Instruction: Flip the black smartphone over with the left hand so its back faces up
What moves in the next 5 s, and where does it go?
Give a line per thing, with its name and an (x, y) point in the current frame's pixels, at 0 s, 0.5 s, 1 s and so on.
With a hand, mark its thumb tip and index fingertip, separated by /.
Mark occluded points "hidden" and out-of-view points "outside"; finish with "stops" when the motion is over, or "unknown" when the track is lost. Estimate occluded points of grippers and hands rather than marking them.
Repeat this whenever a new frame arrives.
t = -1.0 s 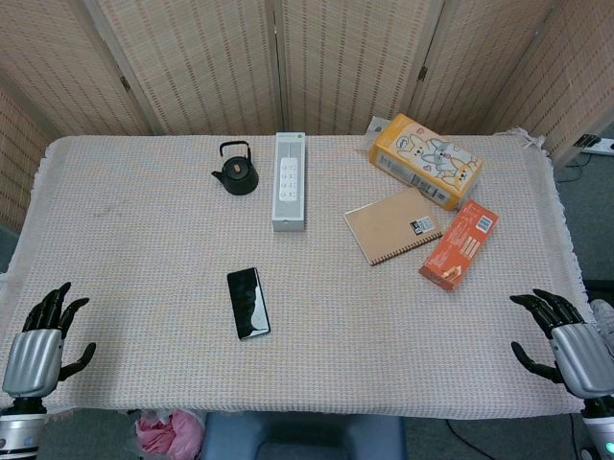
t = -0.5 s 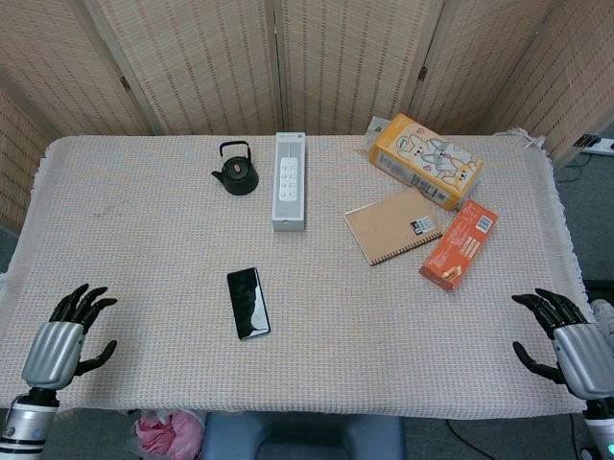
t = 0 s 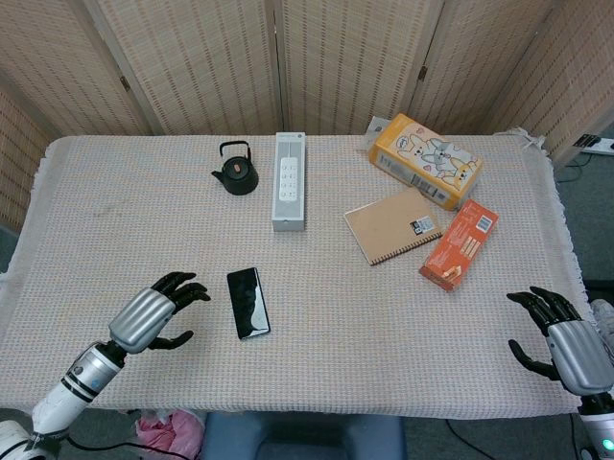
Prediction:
black smartphone with blue back: (248, 303) (248, 303) (248, 303) (248, 303) (244, 307) (231, 310) (231, 310) (231, 310) (231, 310) (231, 310) (238, 312)
left robot hand: (192, 333)/(210, 299) (257, 333)/(266, 300) (272, 317)/(274, 288) (268, 310)/(266, 282) (254, 310)/(251, 282) (219, 319)/(225, 286) (209, 324)/(232, 292) (223, 332)/(251, 299) (236, 339)/(263, 307) (238, 338)/(265, 306) (247, 337)/(270, 305)
right robot hand: (510, 340)/(507, 295) (512, 337)/(509, 293) (515, 338)/(512, 293) (520, 339)/(517, 294) (520, 339)/(518, 294) (522, 339)/(520, 294) (520, 340)/(518, 294) (521, 341)/(519, 296) (523, 342)/(522, 297) (526, 343)/(525, 298) (527, 342)/(527, 297)

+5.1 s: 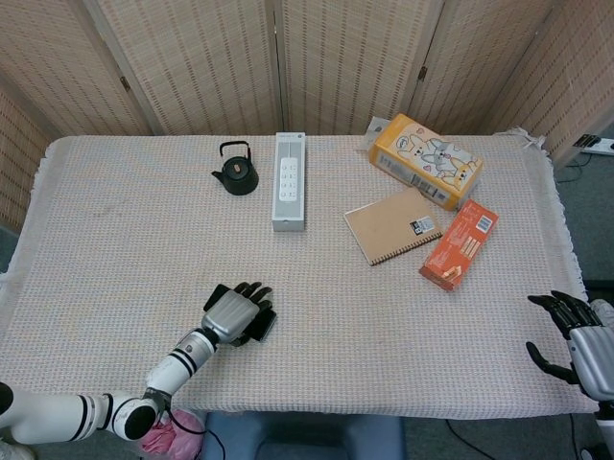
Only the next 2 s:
black smartphone with blue back: (240, 312) (251, 305) (263, 299) (245, 290) (235, 288)
left robot hand: (248, 337)/(272, 305) (268, 329)/(286, 295) (263, 314)/(279, 279) (243, 294)/(256, 261) (229, 283)/(240, 251)

